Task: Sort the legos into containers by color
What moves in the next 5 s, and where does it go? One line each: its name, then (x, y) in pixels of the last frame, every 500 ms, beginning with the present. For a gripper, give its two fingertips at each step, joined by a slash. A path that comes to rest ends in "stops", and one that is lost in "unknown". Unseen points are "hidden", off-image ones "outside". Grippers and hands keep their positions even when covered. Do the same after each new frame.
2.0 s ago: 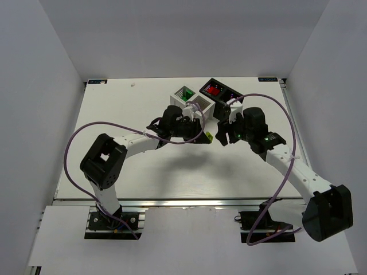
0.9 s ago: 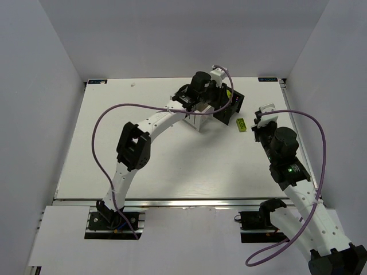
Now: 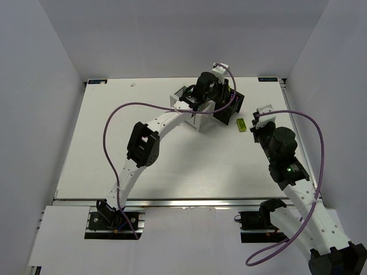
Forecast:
lime green lego brick: hidden hidden hidden (271, 151) (271, 151) (271, 151) (271, 151) hidden hidden hidden (231, 103)
robot's left gripper: (225, 91)/(230, 94) (226, 91)/(232, 93) (194, 100)/(209, 105) (171, 107)/(189, 113) (159, 97)/(177, 101) (161, 99)/(178, 103) (161, 99)/(178, 103) (160, 98)/(177, 102) (155, 97)/(172, 99) stops
robot's right gripper: (255, 119)/(256, 119) (254, 120)/(256, 119) (240, 130)/(258, 121) (249, 141)/(265, 134) (256, 152)/(272, 144) (263, 154)/(275, 148) (266, 153)/(273, 150) (259, 153)/(264, 151) (245, 119)/(249, 116) (229, 91)/(233, 89) (226, 95)/(235, 91)

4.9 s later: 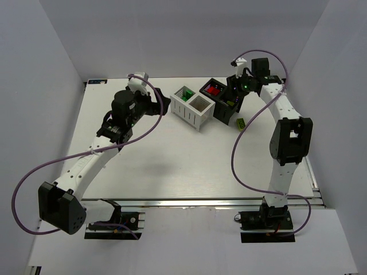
lime green lego brick: (241, 125) (241, 125) (241, 125) (241, 125) (241, 124) (243, 109) (245, 88) (230, 87) hidden hidden (228, 104)
robot's right gripper: (225, 97)/(234, 92) (233, 102)/(247, 95) (241, 129)/(253, 124) (240, 127)/(252, 125) (239, 126)/(249, 125) (248, 124)/(254, 123) (248, 99)/(254, 96) (228, 97)/(233, 93) (228, 98)/(233, 95) (226, 100)/(238, 93) (235, 96)/(251, 89)

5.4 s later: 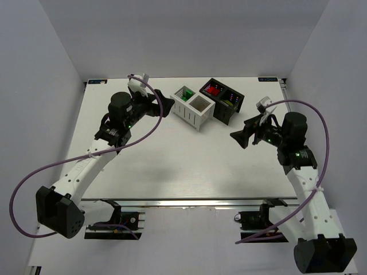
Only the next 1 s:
robot's right gripper: (231, 133)/(244, 121) (232, 130)/(247, 121) (235, 125)/(251, 118)

